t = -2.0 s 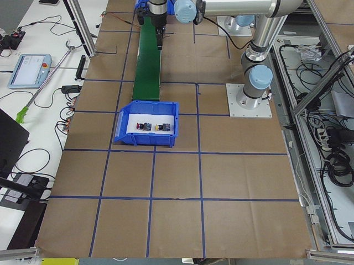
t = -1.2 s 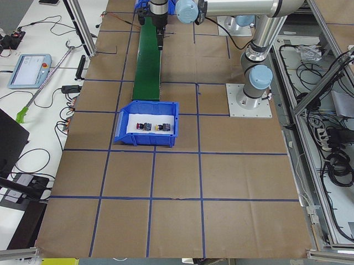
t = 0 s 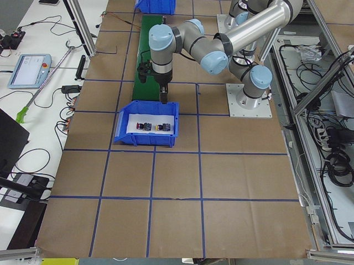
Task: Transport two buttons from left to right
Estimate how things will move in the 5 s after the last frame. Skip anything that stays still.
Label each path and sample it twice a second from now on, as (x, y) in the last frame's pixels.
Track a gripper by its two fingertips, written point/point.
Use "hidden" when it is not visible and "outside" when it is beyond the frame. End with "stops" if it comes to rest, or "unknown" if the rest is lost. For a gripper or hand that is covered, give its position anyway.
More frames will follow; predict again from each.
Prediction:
yellow push button: (163, 128) (163, 128) (163, 128) (163, 128) (163, 128) (163, 127) (160, 123) (155, 117) (151, 111) (148, 96) (145, 79)
robot's left gripper: (165, 104)/(164, 89) (165, 114)/(166, 100) (162, 121)/(164, 107) (160, 128)/(162, 114) (161, 133)/(162, 119) (163, 132)/(164, 121) (162, 130)/(162, 123) (156, 124)/(157, 117) (152, 116)/(153, 109) (143, 96)/(145, 90) (144, 77)/(145, 71)

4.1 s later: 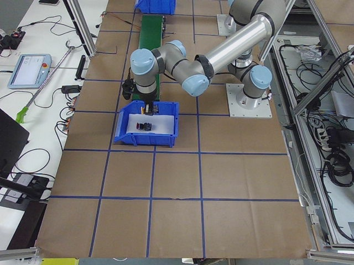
yellow push button: (150, 110) (147, 93) (145, 76) (145, 74) (147, 78) (149, 82) (149, 80) (150, 77) (150, 74) (150, 72) (150, 69)
robot's left gripper: (150, 114)/(151, 107) (142, 92)/(144, 85) (144, 75)/(145, 70) (146, 82)/(146, 77) (149, 86)/(150, 81) (146, 86)/(147, 76) (137, 74)/(139, 62) (133, 74)/(135, 61) (131, 100)/(134, 85) (136, 115)/(139, 99) (141, 123)/(143, 108)

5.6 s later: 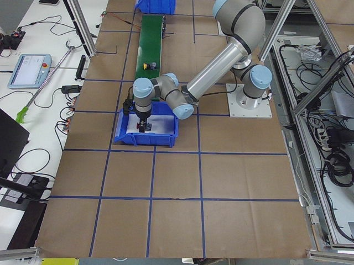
yellow push button: (150, 66) (150, 64) hidden hidden hidden hidden (151, 52) hidden hidden hidden hidden
red push button: (144, 126) (144, 126) (143, 122) (140, 114) (138, 105) (137, 88) (139, 73) (142, 73) (144, 80) (145, 84) (145, 85)
robot's left gripper: (143, 131)/(145, 117) (143, 133)/(145, 120) (141, 129)/(142, 123) (138, 120)/(139, 114) (137, 110)/(138, 103) (135, 92)/(136, 85) (139, 75)/(138, 69) (141, 78)/(140, 73) (143, 85)/(143, 80) (146, 88)/(145, 83) (145, 88)/(144, 83)

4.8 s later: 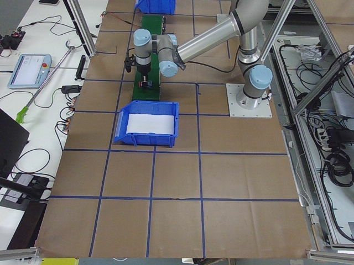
red push button: (145, 84) (144, 86) (145, 83) (145, 80) (146, 77) (146, 75) (146, 72) (146, 69) (147, 66) (147, 64) (147, 62)
robot's left gripper: (145, 88)/(145, 83) (142, 88)/(141, 81) (137, 81)/(137, 69) (141, 61)/(141, 49) (151, 49)/(152, 38) (154, 49)/(154, 37) stops
robot's right gripper: outside outside outside outside outside (150, 7)/outside (145, 15)/(147, 7) (148, 22)/(151, 14) (151, 27)/(153, 20) (153, 29)/(154, 24) (152, 22)/(153, 19)

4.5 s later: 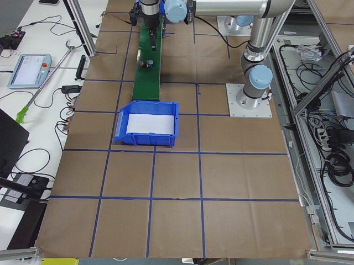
red push button: (147, 64) (147, 61) (147, 59) (147, 56) (147, 54) (148, 52) (148, 50) (148, 48) (148, 45) (149, 43) (149, 41)
robot's right gripper: (153, 29)/(154, 24) (151, 21)/(153, 18) outside outside outside (161, 0)/outside (164, 3)/(165, 0) (163, 1)/outside outside outside outside

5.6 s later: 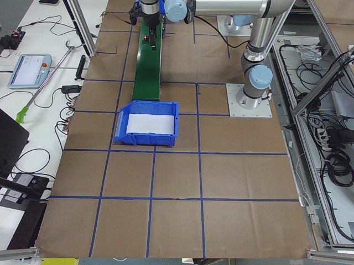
red push button: (149, 38) (150, 36) (150, 34) (150, 32) (150, 30) (150, 29) hidden hidden hidden hidden hidden
robot's right gripper: outside outside (151, 8)/(153, 1) (148, 16)/(150, 8) (150, 21)/(153, 14) (152, 24)/(154, 17) (152, 28)/(155, 21) (151, 30)/(153, 23) (155, 22)/(155, 19) outside outside

